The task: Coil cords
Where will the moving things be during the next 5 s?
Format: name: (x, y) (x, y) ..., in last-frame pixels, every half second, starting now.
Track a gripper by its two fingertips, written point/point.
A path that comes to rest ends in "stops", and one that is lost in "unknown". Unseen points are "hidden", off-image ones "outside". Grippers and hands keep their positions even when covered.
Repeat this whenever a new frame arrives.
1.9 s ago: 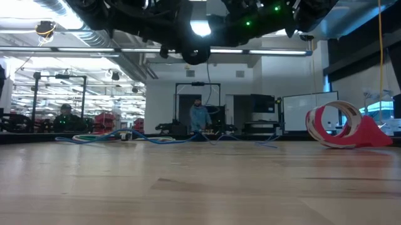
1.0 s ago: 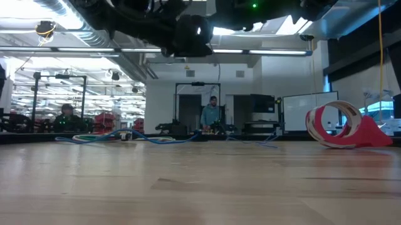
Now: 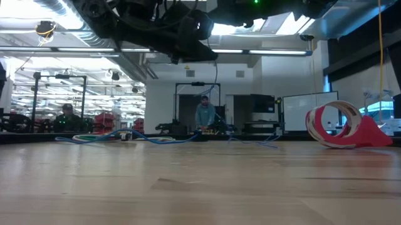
black spool: (197, 26) (202, 13) (219, 46) (220, 77) (215, 79) (209, 77) (206, 74) (207, 72) (208, 70) (211, 65) (213, 61)
thin blue cord: (223, 115) (221, 114) (216, 121) (218, 127) (220, 132) (220, 133) (220, 132) (221, 132) (221, 132) stops
robot's left gripper: (217, 56)/(218, 56) (211, 63)/(211, 63) (200, 59)/(200, 59) (201, 55)/(201, 55) (197, 65)/(198, 64) (197, 67)/(198, 69) (199, 69)/(199, 70) (200, 67)/(200, 67) (200, 66)/(200, 66) (203, 60)/(203, 60) (205, 57)/(205, 57)
robot's right gripper: (205, 19)/(205, 19) (207, 3)/(207, 3) (222, 35)/(222, 35) (221, 68)/(221, 68) (218, 75)/(218, 75) (212, 69)/(212, 69) (206, 65)/(206, 65) (206, 61)/(208, 60) (229, 44)/(229, 43) (225, 49)/(225, 50) (222, 51)/(222, 53)

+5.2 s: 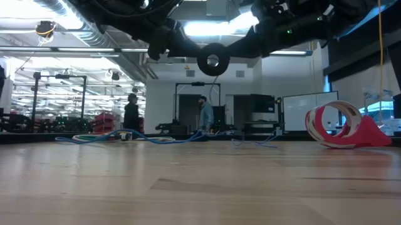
black spool: (213, 59) (214, 58) (217, 52) (221, 41) (225, 30) (225, 30) (225, 30) (224, 29) hidden hidden hidden
thin blue cord: (224, 129) (225, 128) (228, 126) (234, 122) (240, 118) (241, 118) (240, 118) (239, 119) (229, 117) (220, 114) (237, 105)
robot's left gripper: (206, 55)/(206, 55) (207, 51)/(207, 52) (203, 55)/(204, 57) (203, 57)/(206, 58) (224, 66)/(228, 65) (228, 99)/(231, 98) (231, 111)/(237, 109) (232, 108)/(232, 108) (201, 116)/(201, 116) (185, 130)/(185, 131) (171, 141)/(172, 143)
robot's right gripper: (222, 52)/(222, 53) (222, 54)/(222, 54) (224, 53)/(224, 53) (239, 30)/(239, 30) (233, 28)/(234, 28) (233, 28)/(233, 29) (233, 29)/(233, 29) (232, 27)/(233, 27) outside outside outside

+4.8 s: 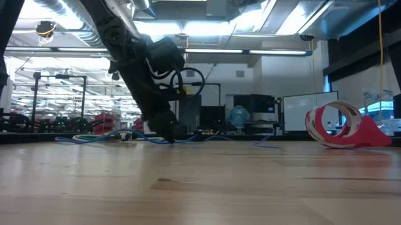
black spool: hidden hidden (230, 4) (224, 1) (222, 1) (221, 2) (223, 19) (222, 32) (220, 23) stops
thin blue cord: (215, 113) (263, 96) (256, 106) (239, 113) (238, 114) (233, 117) (230, 122) (233, 128) (229, 126) stops
robot's left gripper: (173, 140)/(173, 140) (174, 129)/(176, 133) (222, 26)/(226, 21) (227, 26)/(233, 20) (231, 25)/(233, 24) (226, 41)/(226, 41) (198, 24)/(198, 24) (200, 35)/(200, 35) (207, 47)/(211, 46) (207, 46)/(211, 45) (209, 49)/(213, 48)
robot's right gripper: outside outside outside outside outside outside (232, 14)/(232, 14) (231, 29)/(231, 29) (229, 17)/(230, 17) stops

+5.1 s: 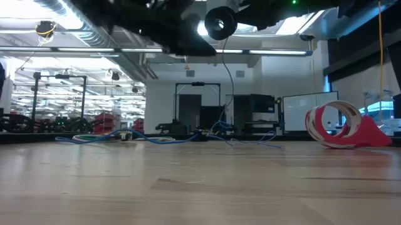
black spool: (221, 23) (221, 21) (221, 21) (221, 24) (219, 42) (211, 56) (202, 47) (200, 26) (203, 10) (209, 4) (218, 31)
thin blue cord: (230, 126) (230, 126) (231, 126) (226, 122) (218, 121) (218, 123) (221, 121) (223, 117) (226, 113) (227, 111) (230, 113)
robot's left gripper: (211, 53)/(215, 52) (221, 79)/(225, 78) (235, 75)/(240, 74) (224, 76)/(224, 76) (191, 51)/(191, 51) (203, 35)/(203, 35) (213, 29)/(214, 29) (218, 37)/(218, 36) (217, 53)/(217, 53) (215, 58)/(215, 58) (195, 40)/(196, 40)
robot's right gripper: (230, 20)/(230, 20) (230, 17)/(230, 17) (230, 17)/(230, 17) (230, 19)/(230, 19) (231, 39)/(231, 39) (218, 58)/(218, 58) (210, 46)/(210, 46) (209, 29)/(209, 29) (214, 5)/(214, 5) outside (226, 26)/(226, 26)

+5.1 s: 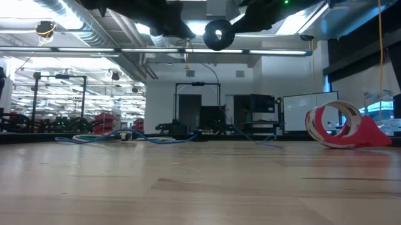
black spool: (219, 35) (221, 64) (223, 57) (223, 56) (223, 56) (226, 50) (230, 39) (230, 34) (227, 33) (223, 31) (221, 30)
thin blue cord: (231, 113) (244, 122) (242, 131) (242, 131) (241, 131) (234, 132) (226, 132) (224, 131) (221, 130) (219, 130) (217, 129)
robot's left gripper: (195, 36)/(195, 36) (200, 28)/(200, 28) (207, 76)/(209, 75) (222, 107)/(228, 102) (230, 112)/(237, 109) (225, 121)/(226, 121) (201, 144)/(201, 145) (198, 125)/(201, 127) (228, 60)/(232, 60) (221, 73)/(224, 75) (218, 81)/(221, 84)
robot's right gripper: (227, 32)/(227, 32) (228, 59)/(228, 59) (230, 51)/(230, 51) (230, 52)/(230, 52) (230, 52)/(230, 52) (230, 51)/(230, 51) (240, 30)/(240, 30) (238, 32)/(239, 32) (233, 31)/(233, 31) (231, 33)/(232, 33) (229, 28)/(229, 28)

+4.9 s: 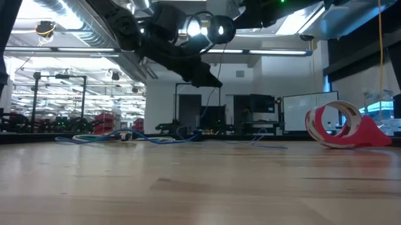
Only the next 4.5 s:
black spool: (221, 30) (222, 32) (221, 31) (222, 40) (222, 48) (221, 55) (217, 60) (214, 65) (212, 65) (211, 62)
robot's left gripper: (218, 82)/(221, 84) (217, 74)/(219, 77) (221, 83)/(224, 85) (223, 84)/(223, 84) (210, 83)/(210, 83) (201, 74)/(201, 74) (212, 60)/(212, 60) (222, 45)/(222, 45) (200, 76)/(202, 76) (196, 91)/(199, 91)
robot's right gripper: (229, 28)/(229, 28) (230, 30)/(230, 30) (229, 29)/(229, 29) (229, 31)/(229, 31) (228, 36)/(228, 36) (233, 66)/(233, 66) (225, 73)/(225, 73) (218, 62)/(218, 62) (221, 62)/(221, 62) (219, 59)/(220, 59)

